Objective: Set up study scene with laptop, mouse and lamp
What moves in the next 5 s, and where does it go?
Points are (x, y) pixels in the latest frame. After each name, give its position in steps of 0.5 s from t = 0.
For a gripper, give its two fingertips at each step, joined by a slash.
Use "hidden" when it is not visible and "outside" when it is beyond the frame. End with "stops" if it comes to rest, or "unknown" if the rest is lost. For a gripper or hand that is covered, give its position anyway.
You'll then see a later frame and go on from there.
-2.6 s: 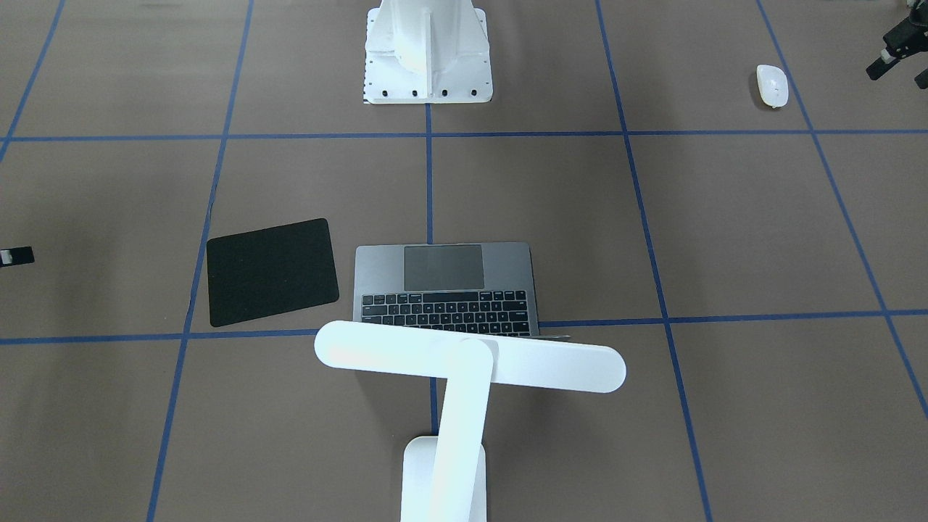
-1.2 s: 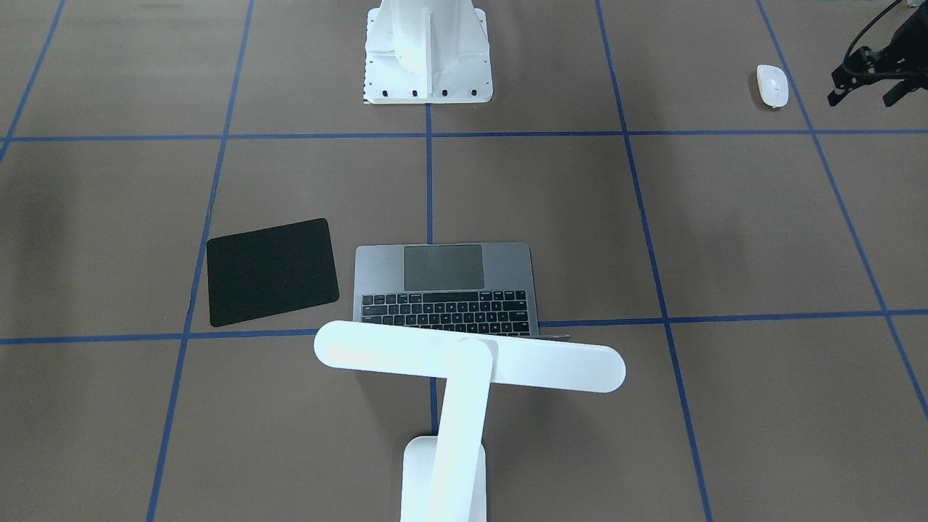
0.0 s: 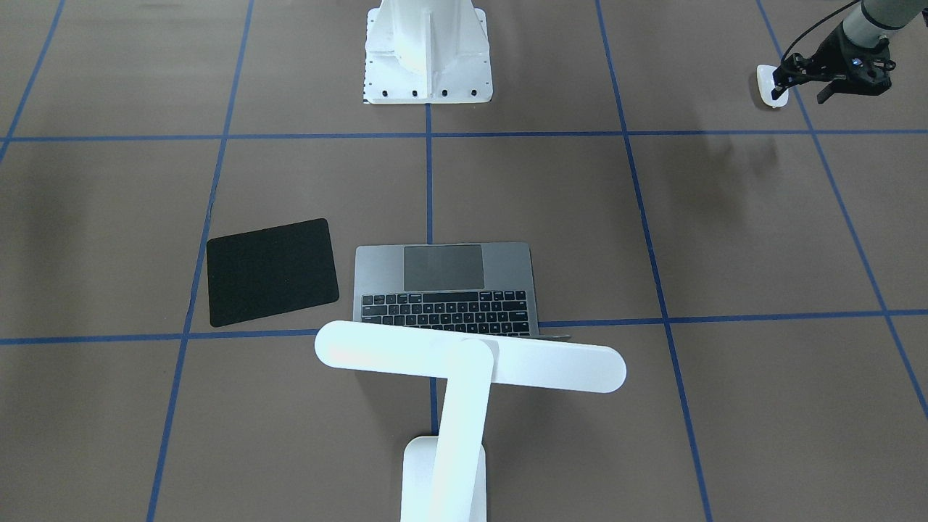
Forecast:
white computer mouse: (771, 86) (771, 86) (771, 86) (771, 86) (771, 86) (771, 86) (771, 86) (770, 86) (749, 93) (719, 104) (676, 117)
robot's left gripper: (819, 102)/(776, 98) (803, 102)/(760, 96) (797, 101)/(756, 95) (796, 95)/(755, 88) (792, 89)/(752, 83) (790, 89)/(750, 83) (790, 88)/(753, 83) (782, 87)/(756, 84) (770, 87)/(745, 82) (733, 101)/(710, 93) (704, 117)/(681, 108)

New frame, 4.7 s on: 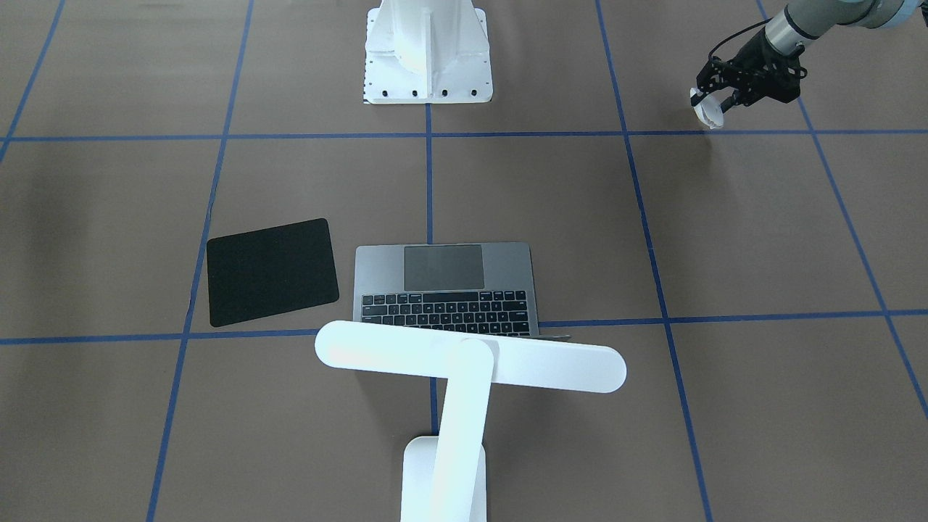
white computer mouse: (706, 109) (652, 123) (598, 137) (543, 152) (461, 190) (385, 225) (347, 234) (308, 243) (287, 248) stops
robot's left gripper: (717, 113)/(694, 105) (683, 120)/(659, 110) (615, 145)/(589, 135) (540, 159)/(510, 151) (456, 196)/(422, 192) (369, 242)/(333, 242) (322, 263)/(286, 265) (310, 257)/(276, 259) (306, 247)/(272, 250) stops

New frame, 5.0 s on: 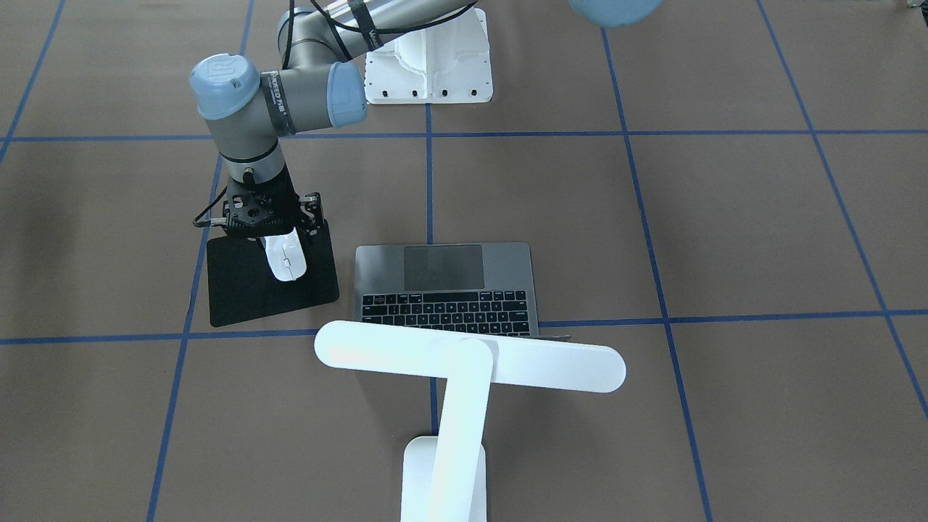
robot's left gripper: (309, 245)/(265, 249) (311, 247)/(255, 250) (445, 226)/(388, 224) (657, 216)/(599, 206) (852, 206)/(789, 190) outside/(914, 196) outside outside outside stops

